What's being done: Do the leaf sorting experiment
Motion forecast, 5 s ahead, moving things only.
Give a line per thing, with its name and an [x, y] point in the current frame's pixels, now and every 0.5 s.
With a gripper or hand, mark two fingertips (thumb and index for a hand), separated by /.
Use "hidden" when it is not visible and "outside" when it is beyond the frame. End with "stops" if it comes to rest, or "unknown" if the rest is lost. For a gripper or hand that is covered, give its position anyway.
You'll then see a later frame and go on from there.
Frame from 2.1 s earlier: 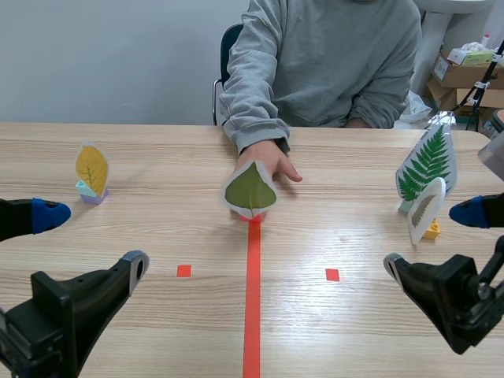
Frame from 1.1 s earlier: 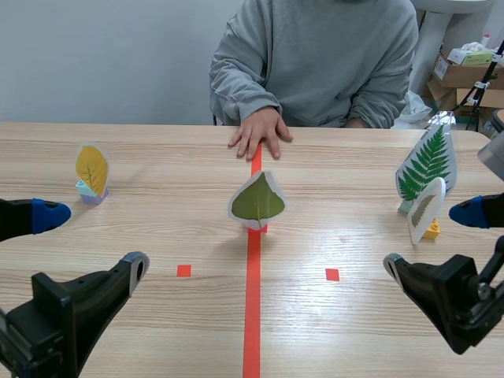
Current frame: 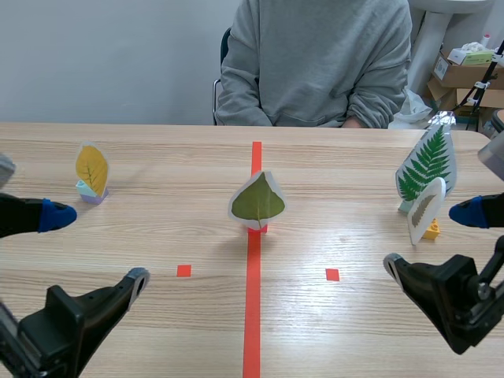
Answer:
broad green leaf card on pink block: [257, 201] [257, 201] [257, 201] [258, 201] [259, 201] [260, 201] [209, 180] [130, 178] [102, 176] [74, 175] [64, 175]
yellow leaf card on blocks: [92, 173] [92, 173] [92, 173] [92, 173] [92, 173] [92, 173] [92, 173] [92, 173] [72, 171] [53, 169] [45, 169]
robot's left gripper: [83, 223]/[148, 276] [121, 211]/[160, 251] [200, 196]/[232, 232] [244, 194]/[278, 230] [255, 205]/[267, 218] [260, 213]/[260, 213] [210, 193]/[210, 193] [135, 187]/[135, 187] [106, 174]/[106, 174] [68, 179]/[68, 179] [56, 177]/[78, 181]

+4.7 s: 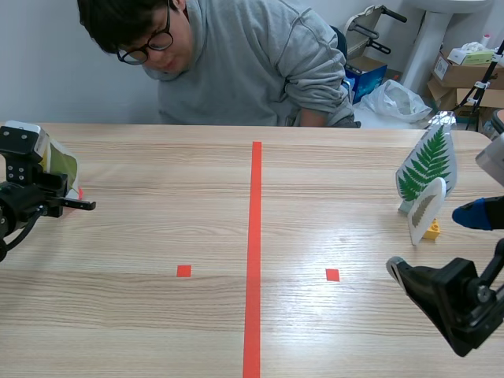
small white card with lobed leaf: hidden hidden hidden hidden [282, 118] [253, 212] stops
hand on the right: outside outside outside outside [293, 114]/[285, 116] [271, 169]/[262, 179] [291, 33]/[278, 43] outside outside outside outside
robot's left gripper: [67, 179]/[67, 179] [49, 175]/[86, 182] [61, 208]/[100, 224] [100, 209]/[147, 244] [107, 241]/[157, 283] stops
robot's right gripper: [389, 256]/[451, 212] [389, 256]/[451, 212] [389, 256]/[451, 212] [389, 256]/[451, 213] [388, 259]/[449, 214] [388, 259]/[448, 214] [388, 259]/[448, 214] [392, 260]/[451, 212] [388, 261]/[449, 215] [396, 254]/[445, 198] [339, 211]/[367, 165]

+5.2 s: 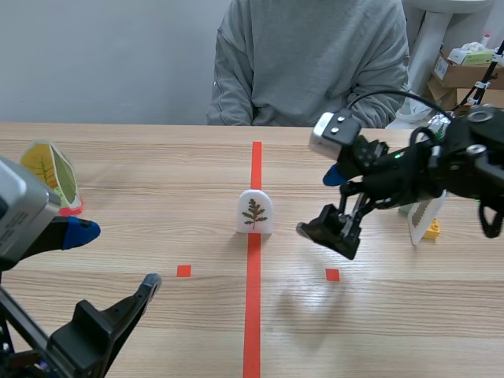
small white card with lobed leaf: [255, 212] [255, 212] [249, 215] [243, 219] [252, 208] [300, 206] [367, 216] [410, 225] [421, 228] stops
oval white card with brown fern: [427, 211] [427, 211] hidden hidden [427, 211] [427, 211] [427, 211] [436, 211] [442, 210] stops
robot's left gripper: [108, 239]/[158, 280] [83, 221]/[137, 257] [82, 220]/[136, 257] [82, 220]/[136, 257] [82, 220]/[136, 257] [82, 220]/[136, 257] [83, 220]/[136, 256] [83, 220]/[136, 256] [83, 220]/[136, 257] [83, 220]/[136, 257] [84, 216]/[137, 253]
robot's right gripper: [298, 222]/[323, 179] [235, 230]/[261, 190] [240, 230]/[256, 207] [246, 220]/[249, 216] [248, 217]/[249, 214] [308, 205]/[311, 204] [369, 217]/[372, 217] [424, 227]/[428, 227] [416, 238]/[442, 238] [409, 254]/[452, 248] [425, 236]/[476, 196]

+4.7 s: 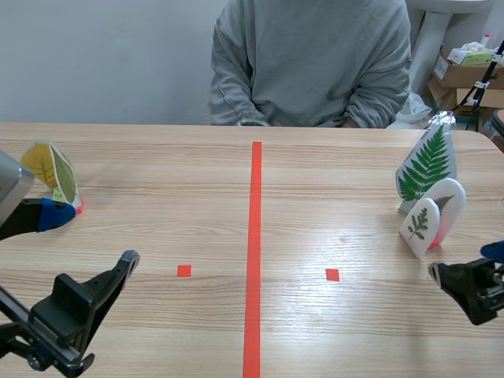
long dark green leaf card on lime block: hidden [247, 132] [254, 190] stops
hand on the left: outside [265, 161]/[239, 172] [271, 200]/[244, 209] [282, 129]/[262, 142] outside outside outside outside outside outside outside
robot's left gripper: [83, 220]/[136, 257] [85, 216]/[139, 250] [92, 211]/[146, 244] [92, 209]/[146, 242] [92, 209]/[146, 242] [92, 210]/[146, 243] [92, 209]/[146, 241] [125, 217]/[164, 252] [167, 204]/[192, 232] [230, 196]/[256, 220] [249, 191]/[273, 211]
robot's right gripper: [433, 260]/[481, 244] [397, 217]/[451, 164] [394, 224]/[447, 171] [394, 225]/[447, 171] [394, 225]/[447, 171] [394, 225]/[447, 171] [394, 225]/[447, 171] [395, 230]/[448, 176] stops

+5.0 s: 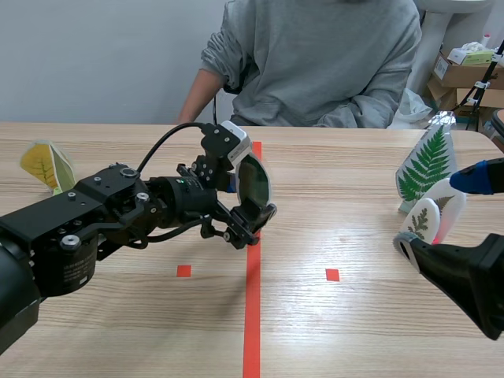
long dark green leaf card on lime block: [254, 189] [247, 192] [240, 196] [196, 195] [90, 201] [39, 209] [31, 213] [35, 208] stops
tall white card with olive fern: hidden hidden hidden hidden hidden hidden hidden hidden hidden [178, 121] [259, 195]
hand on the left: outside outside outside outside outside outside outside outside outside [192, 123]/[184, 132] [294, 190]/[267, 209]
robot's left gripper: [249, 191]/[273, 211] [259, 197]/[263, 201] [262, 198]/[262, 198] [203, 189]/[203, 189] [94, 203]/[94, 203] [38, 208]/[38, 208] [34, 209]/[35, 209] [7, 223]/[59, 220] [41, 241]/[88, 269] [84, 186]/[135, 229] [84, 188]/[135, 229]

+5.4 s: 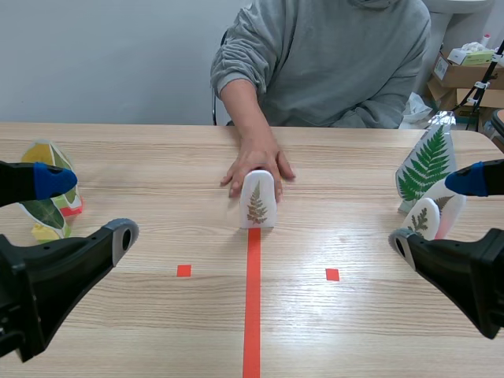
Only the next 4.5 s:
tall white card with olive fern: [258, 200] [258, 200] [258, 200] [258, 200] [258, 200] [258, 200] [258, 200] [258, 200] [258, 204] [254, 212]
robot's left gripper: [84, 188]/[135, 229] [84, 188]/[135, 229] [84, 188]/[135, 229] [84, 188]/[135, 229] [83, 188]/[135, 229] [82, 187]/[137, 222] [74, 200]/[130, 231] [31, 185]/[91, 215] stops
robot's right gripper: [392, 229]/[445, 179] [392, 229]/[445, 179] [397, 235]/[449, 182] [402, 240]/[454, 185] [406, 220]/[457, 165] [351, 182]/[382, 138] [253, 210]/[278, 175] [225, 230]/[251, 195] [242, 220]/[255, 203] [247, 212]/[249, 209]

